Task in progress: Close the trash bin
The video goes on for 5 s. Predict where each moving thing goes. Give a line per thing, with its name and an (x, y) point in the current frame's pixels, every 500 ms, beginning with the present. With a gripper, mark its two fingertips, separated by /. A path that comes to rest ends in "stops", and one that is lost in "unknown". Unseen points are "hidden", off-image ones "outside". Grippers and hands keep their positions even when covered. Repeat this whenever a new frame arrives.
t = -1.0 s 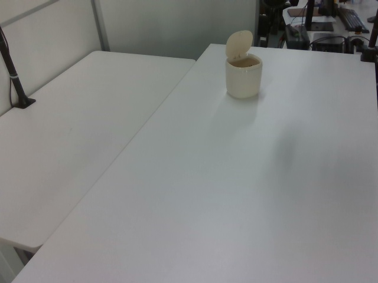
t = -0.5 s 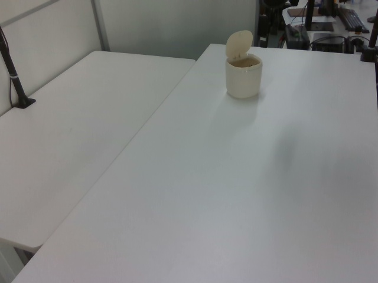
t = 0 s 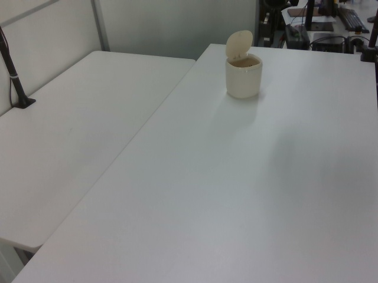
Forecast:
cream trash bin lid: (239, 45) (239, 45) (239, 45) (239, 45) (239, 45) (240, 47) (244, 57) (244, 60) stops
gripper: (270, 43)/(267, 47) (261, 42)/(261, 42) (251, 33)/(250, 33) (245, 18)/(245, 18) (241, 24)/(241, 24) (241, 38)/(241, 38) (245, 56)/(245, 56) (247, 61)/(247, 61) (247, 62)/(247, 62) (241, 48)/(241, 48) (258, 51)/(258, 51)

